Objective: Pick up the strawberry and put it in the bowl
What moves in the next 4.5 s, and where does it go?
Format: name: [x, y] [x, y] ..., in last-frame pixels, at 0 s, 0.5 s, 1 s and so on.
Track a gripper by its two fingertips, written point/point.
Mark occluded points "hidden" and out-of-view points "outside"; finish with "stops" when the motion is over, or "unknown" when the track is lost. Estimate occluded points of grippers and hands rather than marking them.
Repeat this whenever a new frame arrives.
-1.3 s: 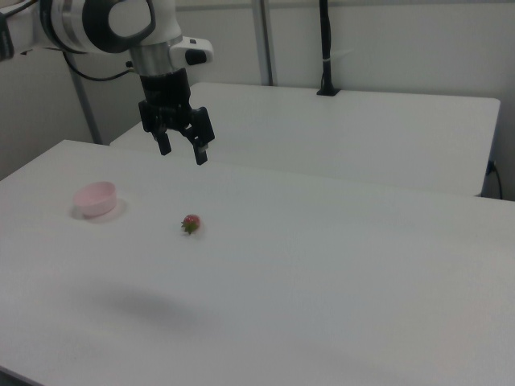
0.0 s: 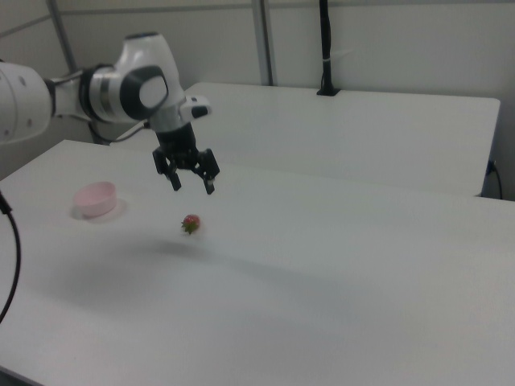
red strawberry: [191, 224] [191, 224] [187, 220] [166, 201] [145, 181] [121, 169] [95, 177] [90, 197] [89, 201] [89, 201]
gripper: [211, 192]/[180, 190] [209, 217]/[183, 214] [204, 230]/[183, 228] [200, 229]/[188, 228] [179, 196]/[167, 195] [122, 171]/[111, 169] [103, 183]/[91, 179] [110, 175]/[87, 168] [168, 151]/[142, 146] [198, 164]/[168, 155]

